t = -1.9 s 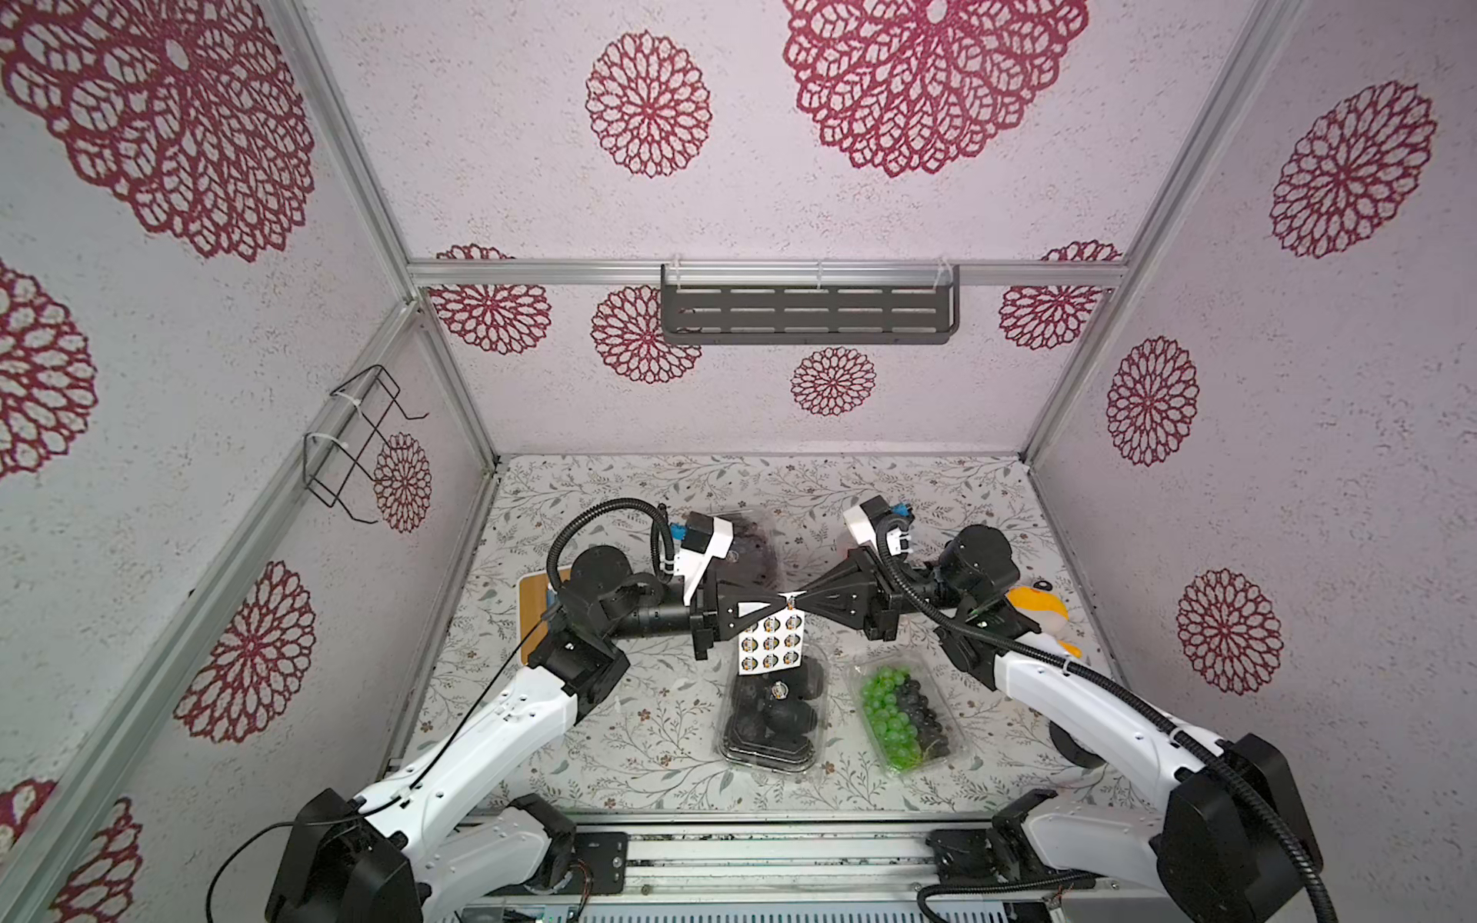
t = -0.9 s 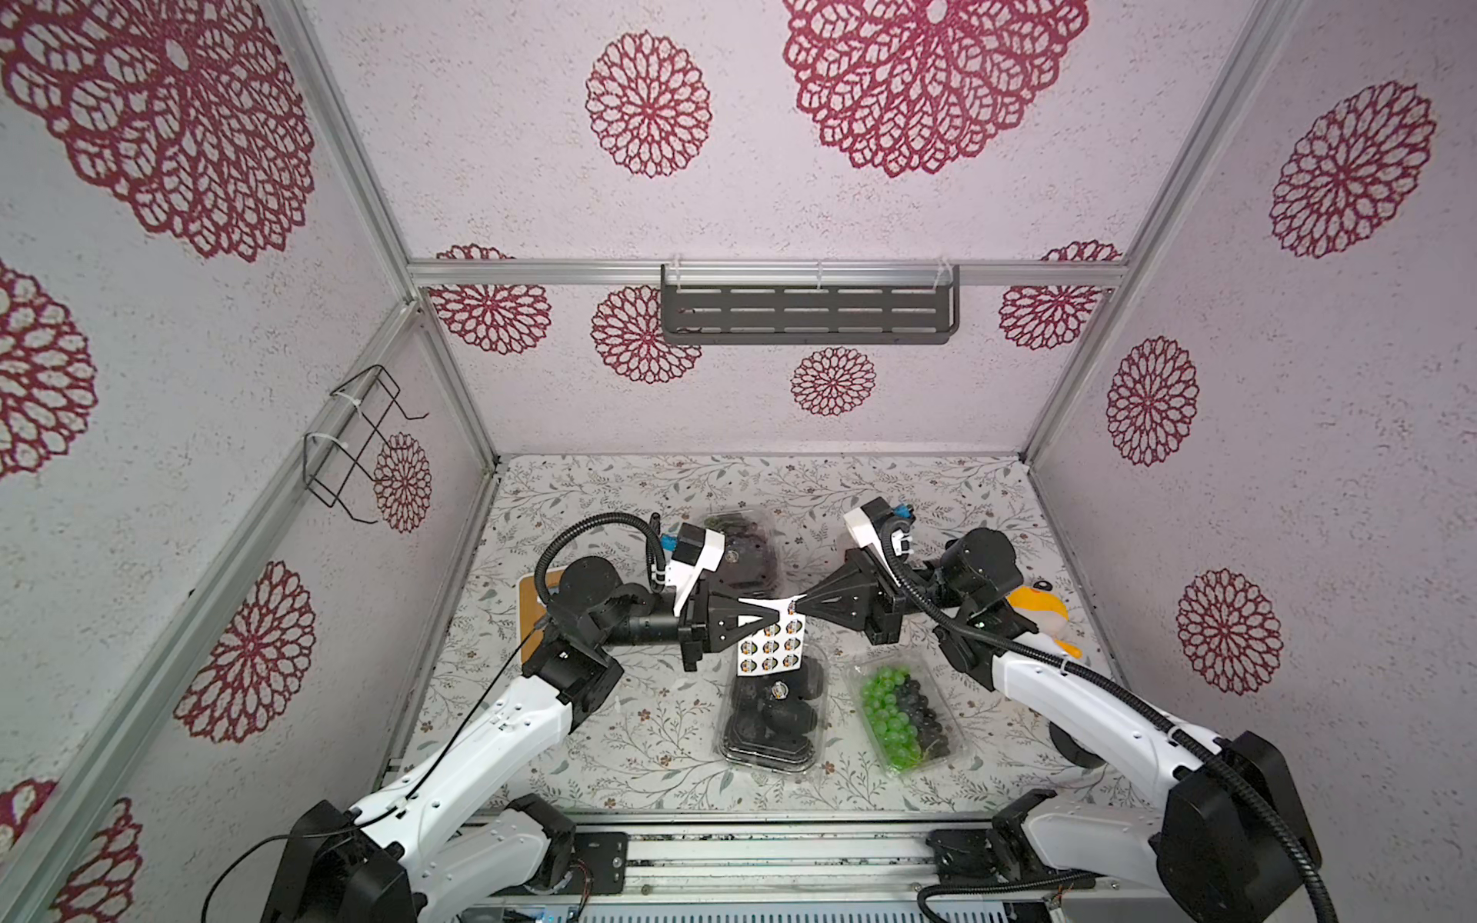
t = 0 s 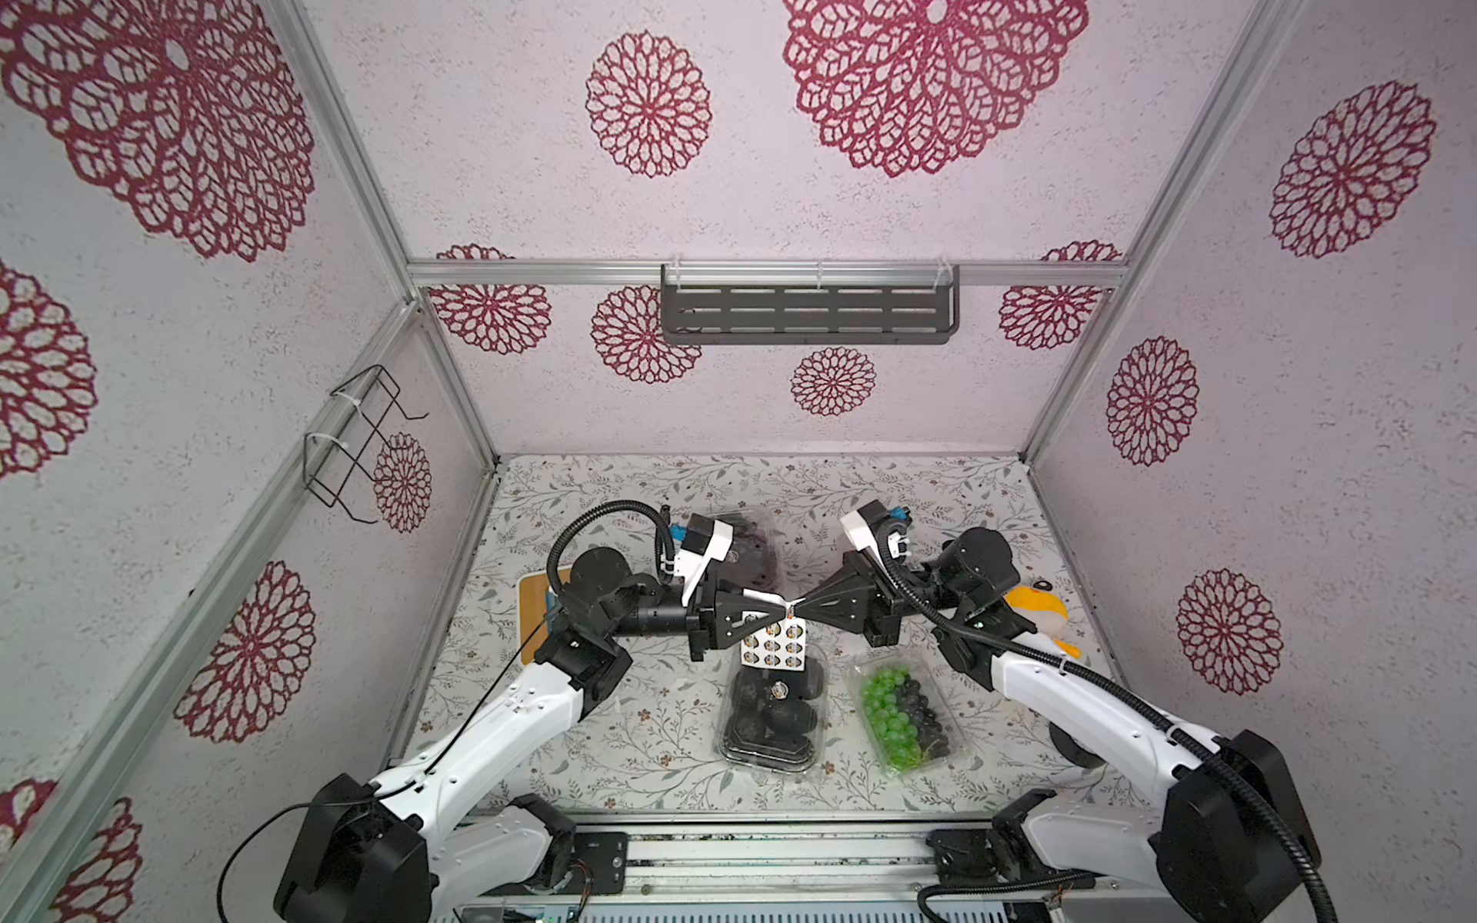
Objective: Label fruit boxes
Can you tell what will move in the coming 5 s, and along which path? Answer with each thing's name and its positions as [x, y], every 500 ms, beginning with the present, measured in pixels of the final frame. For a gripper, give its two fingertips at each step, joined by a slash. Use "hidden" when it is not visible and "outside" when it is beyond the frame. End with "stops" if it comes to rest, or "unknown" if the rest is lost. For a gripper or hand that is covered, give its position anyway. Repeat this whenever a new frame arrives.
white sticker sheet: [773, 632] [773, 641] [771, 646] [768, 643] [759, 625] [750, 607] stops
robot's left gripper: [782, 601]/[782, 611] [782, 602]/[782, 609] [786, 598]/[788, 609] [787, 600]/[788, 608] [785, 602]/[785, 603] [761, 566]/[762, 567] [760, 568]/[761, 569] stops
robot's right gripper: [794, 610]/[794, 609] [793, 611]/[793, 611] [792, 610]/[791, 609] [791, 609]/[791, 608] [793, 606]/[789, 595] [795, 572]/[801, 555] [768, 566]/[773, 554] [763, 570]/[767, 558] stops

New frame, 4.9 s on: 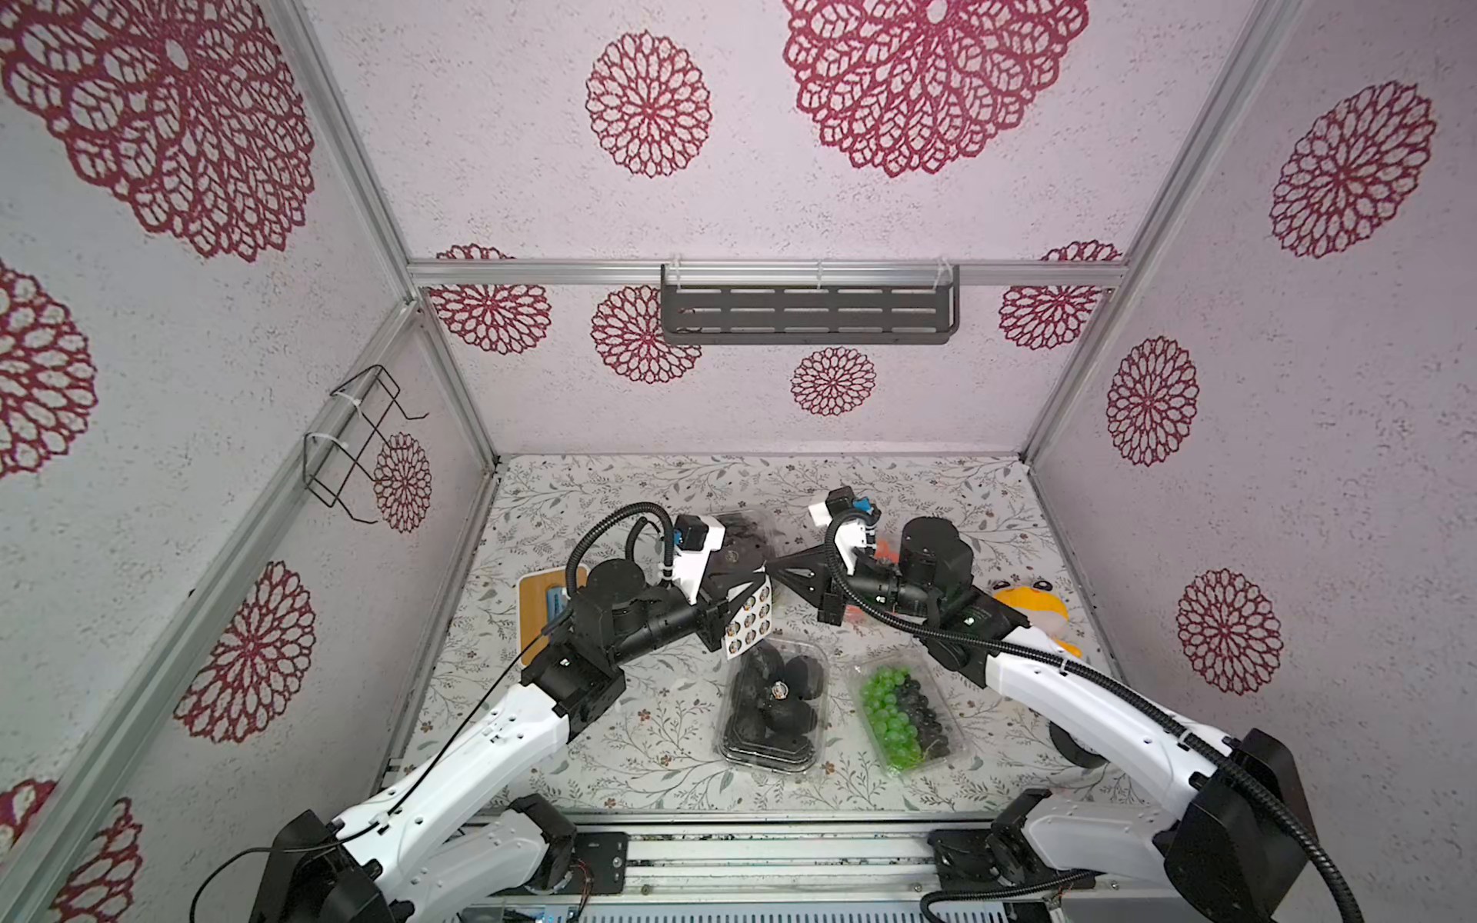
robot's right gripper: [765, 568]/[766, 567] [766, 569]/[768, 566] [764, 578]/[766, 572] [765, 574]/[765, 573] [769, 566]/[769, 565] [780, 583]/[789, 562] [776, 608]/[775, 586] [771, 603]/[771, 602] stops

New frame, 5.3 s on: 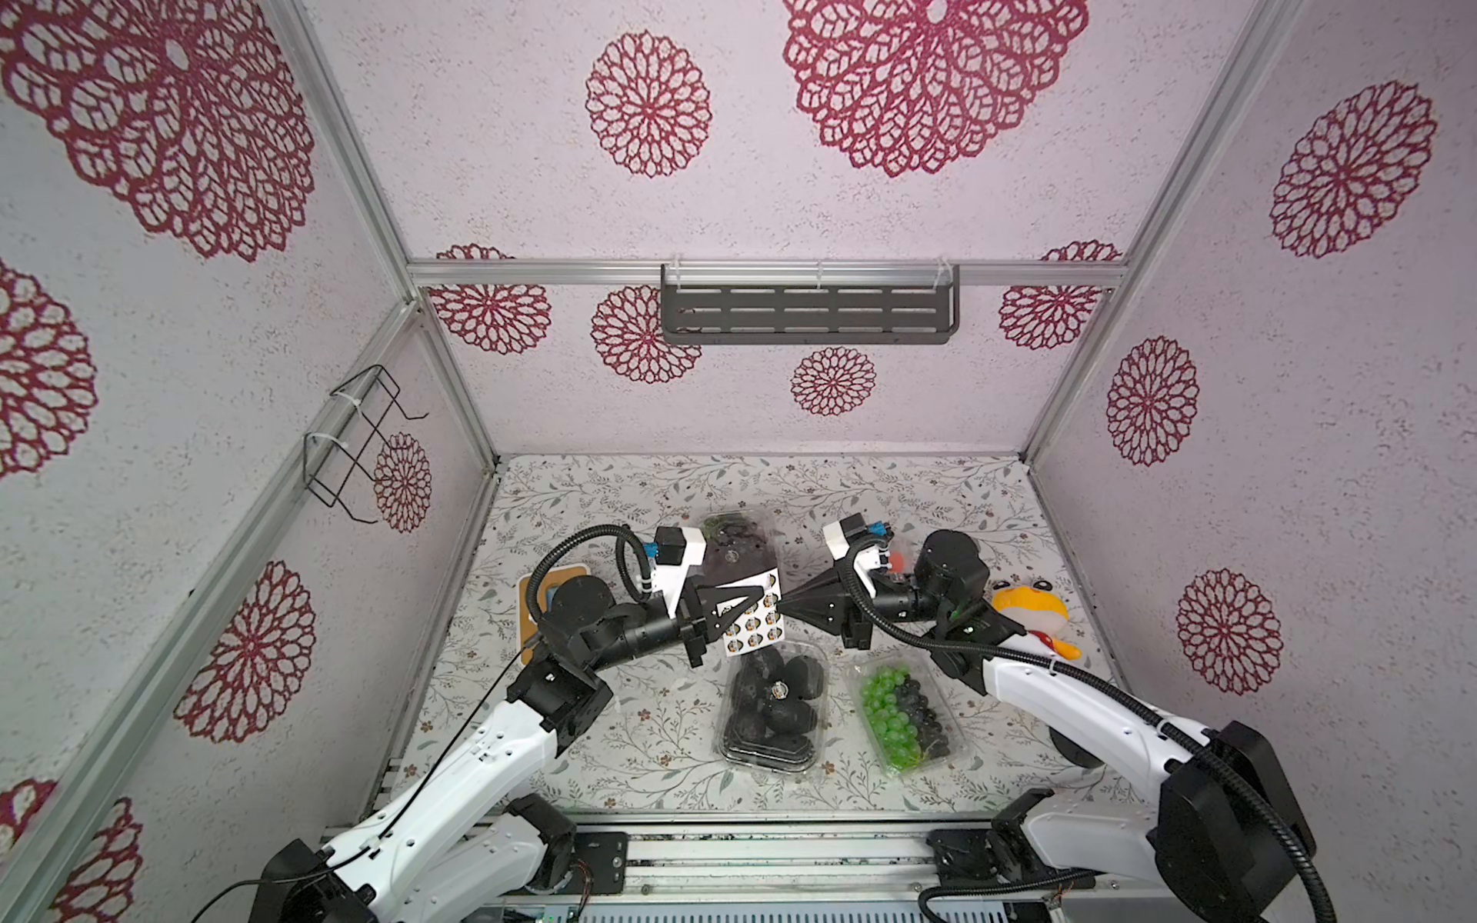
white sticker sheet: [752, 614] [745, 596] [743, 593] [745, 599] [745, 599] [741, 595] [728, 591] [715, 603] [688, 641] stops
small round fruit sticker: [771, 581] [763, 564] [760, 561] [761, 563] [765, 560] [773, 555] [789, 547] hidden hidden hidden hidden
robot's left gripper: [760, 588]/[760, 589] [755, 570]/[756, 570] [755, 569]/[755, 569] [758, 575]/[759, 575] [759, 575]/[760, 576] [754, 573]/[755, 573] [738, 565]/[739, 565] [725, 576]/[726, 576] [698, 619]/[699, 619] stops
robot's right gripper: [778, 606]/[778, 603] [783, 569]/[798, 546] [767, 571]/[780, 553] [761, 565]/[768, 555] [763, 559]/[764, 558] [772, 556]/[773, 555] [800, 541]/[801, 540] [879, 530]/[881, 530] [881, 550]/[882, 550] stops

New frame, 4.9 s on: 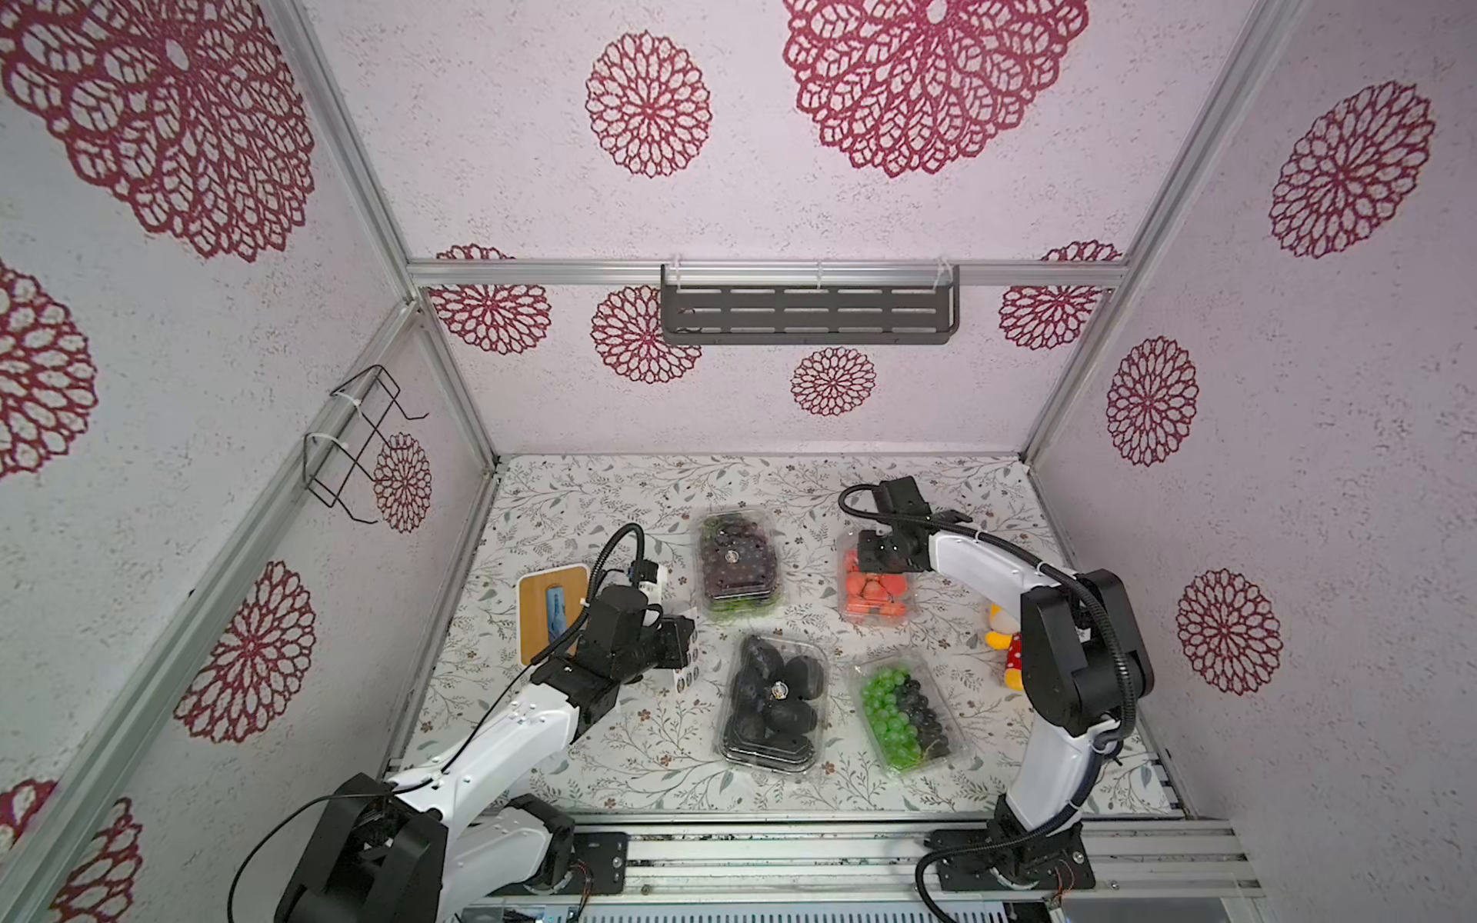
white sticker sheet: [683, 651] [677, 660] [669, 678] [675, 693] [678, 698] [681, 699] [683, 699] [680, 689] [671, 664] [708, 624] [744, 610]
robot's left gripper: [692, 626]/[693, 626] [690, 625]/[691, 625] [671, 658]/[673, 658] [637, 676]/[670, 665] [626, 691]/[681, 672] [637, 705]/[692, 684] [636, 704]/[689, 683] [643, 703]/[671, 692] [650, 673]/[662, 669] [691, 607]/[707, 608] [744, 600]/[757, 607]
robot's right gripper: [875, 557]/[877, 557] [871, 557]/[884, 559] [868, 555]/[882, 558] [861, 554]/[875, 557] [857, 537]/[877, 541] [859, 520]/[880, 523] [858, 522]/[878, 525] [860, 524]/[880, 526] [846, 526]/[864, 526] [787, 544]/[798, 535] [761, 572]/[763, 554]

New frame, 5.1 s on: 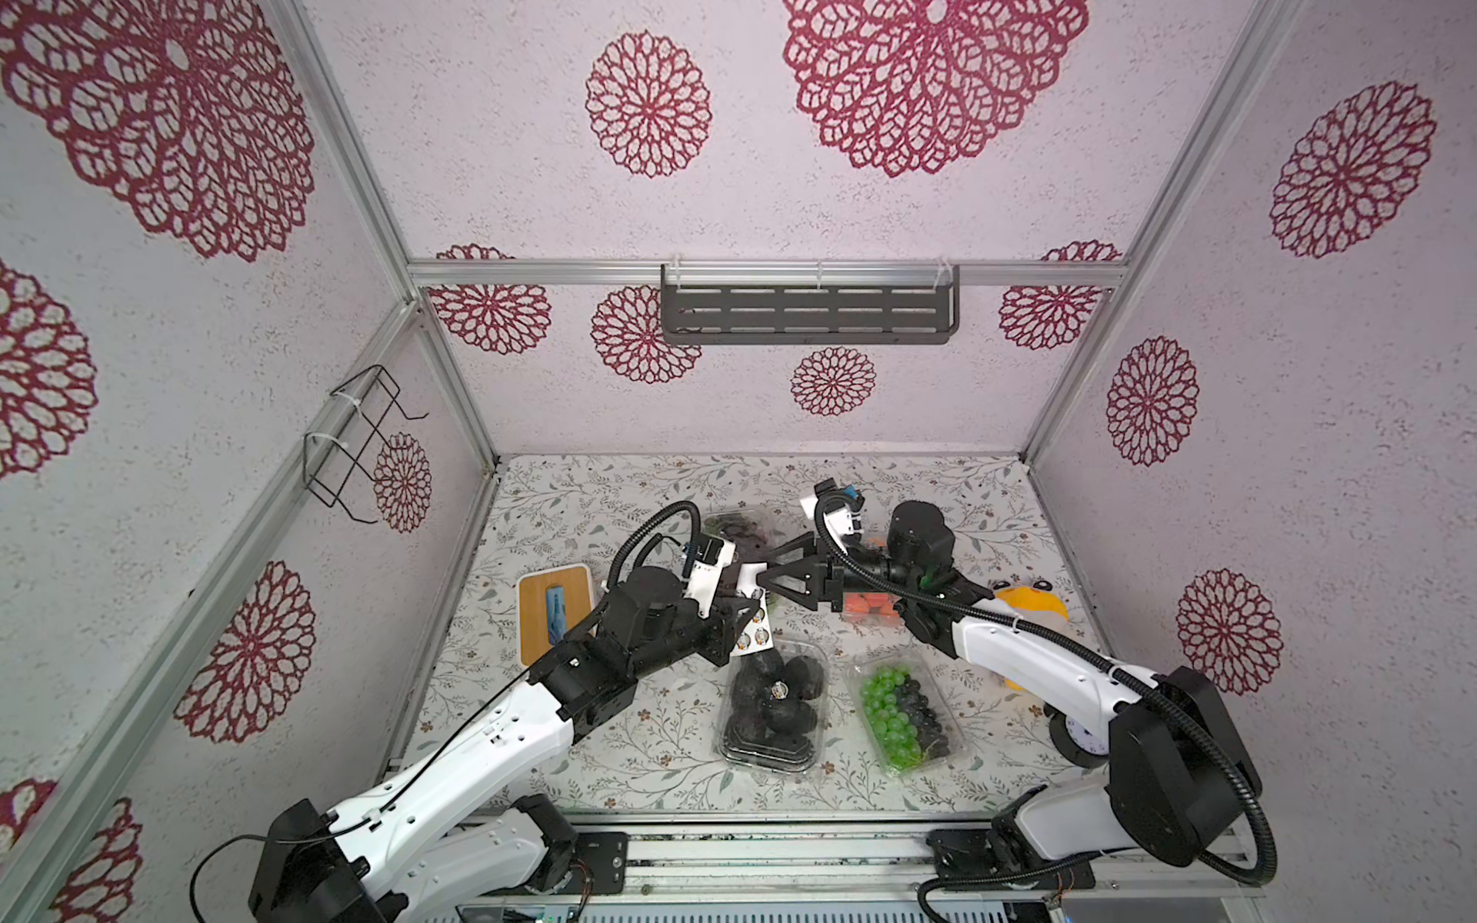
white sticker sheet: [752, 609] [763, 594] [780, 582] [804, 594] [801, 602] [800, 605] [796, 605] [796, 606] [800, 609] stops
robot's left gripper: [745, 599]/[758, 605] [745, 593]/[761, 602] [724, 573]/[758, 603] [763, 576]/[777, 607] [778, 591]/[781, 599] [781, 594]/[784, 602] [781, 601]/[781, 602] stops
robot's right gripper: [757, 579]/[758, 562] [748, 582]/[748, 581] [796, 559]/[796, 558] [826, 584]/[826, 583] [820, 589]/[820, 588] [817, 590]/[817, 589] [816, 585]/[815, 584] [806, 609]/[801, 594] stops

